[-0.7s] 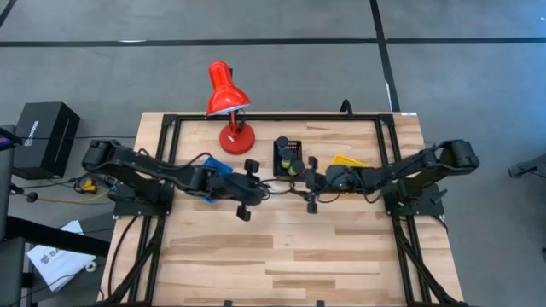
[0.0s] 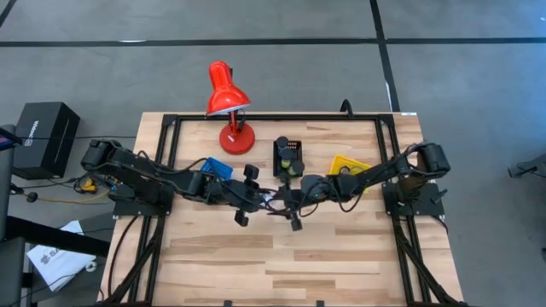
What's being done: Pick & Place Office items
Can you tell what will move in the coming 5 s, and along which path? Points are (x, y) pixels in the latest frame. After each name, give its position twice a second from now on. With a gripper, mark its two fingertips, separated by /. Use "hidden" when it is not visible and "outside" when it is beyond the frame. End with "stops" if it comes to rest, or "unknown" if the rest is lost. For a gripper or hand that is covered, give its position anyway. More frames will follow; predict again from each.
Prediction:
white light bulb: (269, 198) hidden hidden hidden hidden (341, 170) stops
robot's left gripper: (270, 192)/(269, 197) (270, 190)/(269, 198) (270, 189)/(269, 199) (270, 189)/(269, 199) (271, 189)/(270, 199) (271, 188)/(270, 198) (248, 176)/(248, 187) (211, 168)/(211, 178) (212, 172)/(212, 182) (215, 175)/(216, 184) (219, 178)/(219, 186)
robot's right gripper: (267, 214)/(265, 204) (271, 208)/(271, 208) (321, 172)/(322, 172) (344, 166)/(344, 164) (347, 174)/(350, 166) (351, 171)/(354, 160) (337, 175)/(338, 164) (343, 182)/(342, 170) (349, 182)/(349, 171) (343, 186)/(343, 175) (343, 186)/(343, 175)

